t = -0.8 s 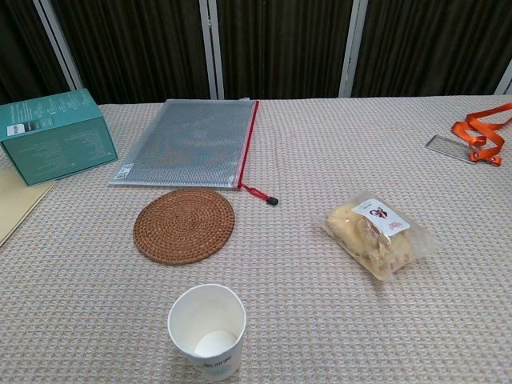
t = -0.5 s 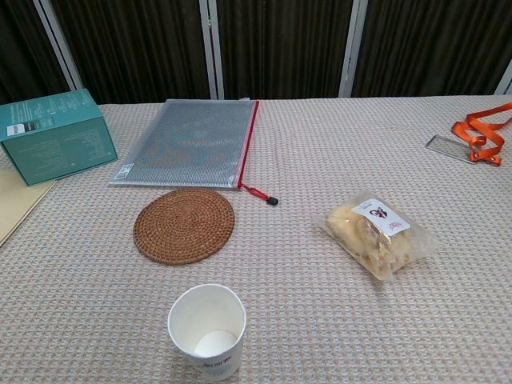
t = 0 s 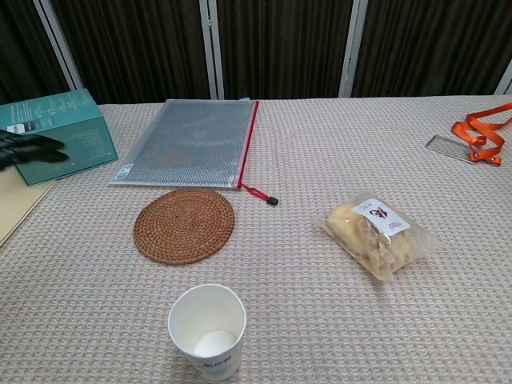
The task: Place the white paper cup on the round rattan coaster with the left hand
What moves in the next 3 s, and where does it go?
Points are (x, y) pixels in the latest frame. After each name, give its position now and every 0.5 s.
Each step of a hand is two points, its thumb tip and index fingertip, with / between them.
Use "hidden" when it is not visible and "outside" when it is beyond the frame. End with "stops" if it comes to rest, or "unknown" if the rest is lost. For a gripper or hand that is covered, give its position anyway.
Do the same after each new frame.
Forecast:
white paper cup: (209, 331) (209, 331) (212, 323) (202, 269) (181, 193) (181, 195) (190, 198)
left robot hand: (0, 240)/(68, 158) (124, 326)/(221, 244) (170, 336)/(230, 281) (188, 291)/(221, 250) (172, 212)/(194, 169) (171, 211)/(201, 153) (174, 215)/(222, 131)

